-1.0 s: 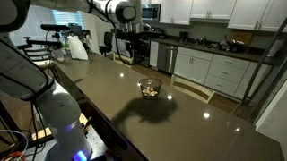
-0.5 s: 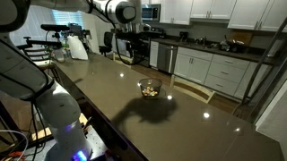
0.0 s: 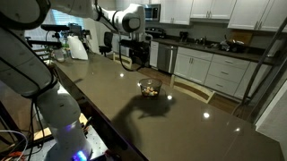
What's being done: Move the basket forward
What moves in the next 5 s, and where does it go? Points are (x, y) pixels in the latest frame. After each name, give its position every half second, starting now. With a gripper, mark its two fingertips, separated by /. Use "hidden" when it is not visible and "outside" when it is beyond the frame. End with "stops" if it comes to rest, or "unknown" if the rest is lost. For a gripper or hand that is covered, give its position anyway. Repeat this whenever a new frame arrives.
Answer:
black mesh basket: (150, 88) (150, 88) (150, 88) (149, 88) (147, 87) (145, 87) (140, 83) (135, 80) (126, 81) (115, 91) (111, 99)
gripper: (143, 67)/(134, 64) (147, 78)/(139, 74) (156, 85)/(149, 80) (153, 91)/(148, 84) (150, 92)/(147, 88) (149, 91)/(148, 90) (149, 88)/(149, 88) (146, 80)/(146, 80) (133, 81)/(133, 81) (122, 93)/(121, 93) (121, 100)/(120, 99)

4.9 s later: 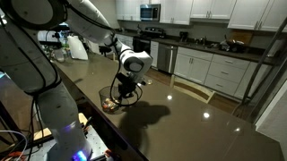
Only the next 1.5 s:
gripper: (120, 100)/(119, 100) (122, 97)/(120, 96) (123, 96)/(116, 91) (130, 90)/(121, 85)

